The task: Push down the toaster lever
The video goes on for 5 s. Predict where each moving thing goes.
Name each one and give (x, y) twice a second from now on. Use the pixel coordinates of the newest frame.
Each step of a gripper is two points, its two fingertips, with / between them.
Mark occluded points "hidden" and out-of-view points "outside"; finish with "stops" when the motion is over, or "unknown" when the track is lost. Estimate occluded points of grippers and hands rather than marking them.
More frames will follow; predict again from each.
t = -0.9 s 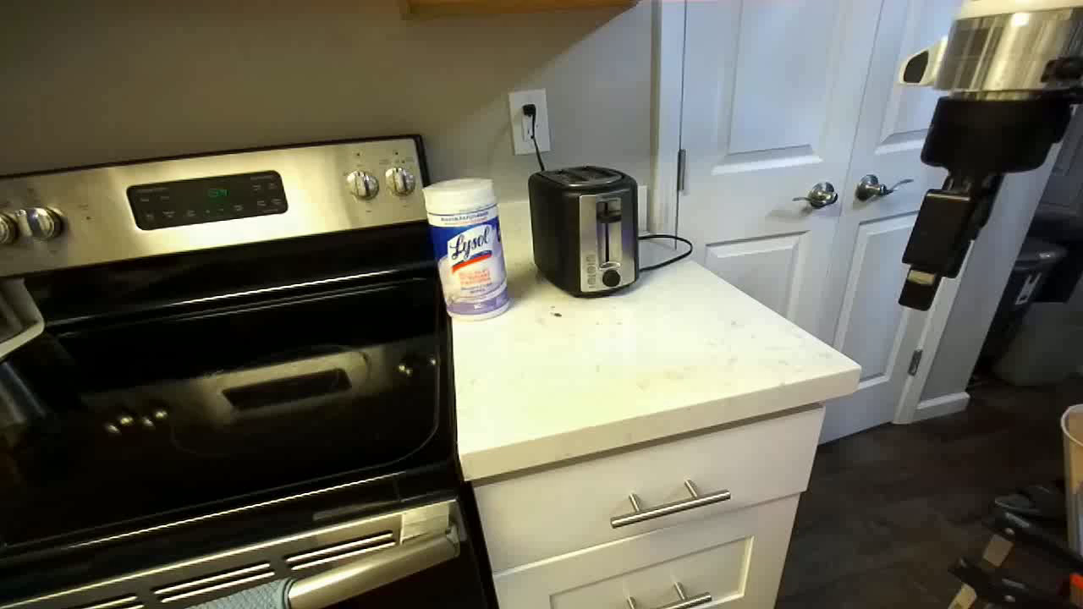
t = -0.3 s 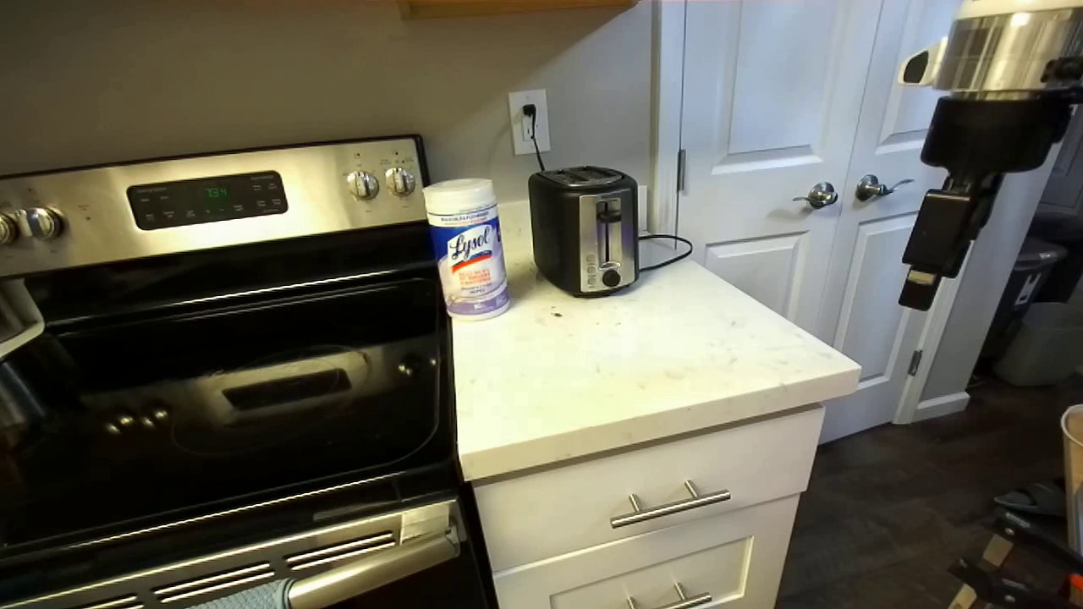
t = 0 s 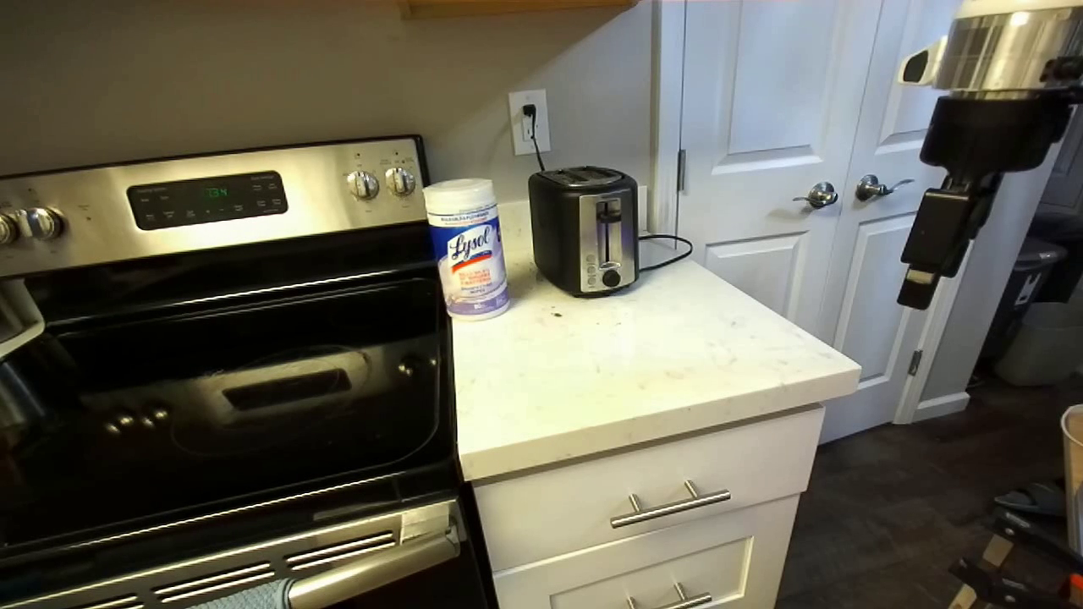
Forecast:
black toaster lever: (609, 211) (609, 211) (609, 211) (609, 211) (609, 211) (609, 211) (609, 211) (609, 223) (609, 242) (610, 257) (611, 261)
gripper: (941, 275)/(912, 305) (860, 252)/(819, 265) (766, 238)/(720, 238) (705, 210)/(656, 204) (663, 198)/(623, 191) (628, 198)/(612, 195) (607, 207)/(606, 207) (604, 221)/(604, 221) (608, 240)/(608, 240) (612, 255)/(612, 255) (612, 256)/(612, 255)

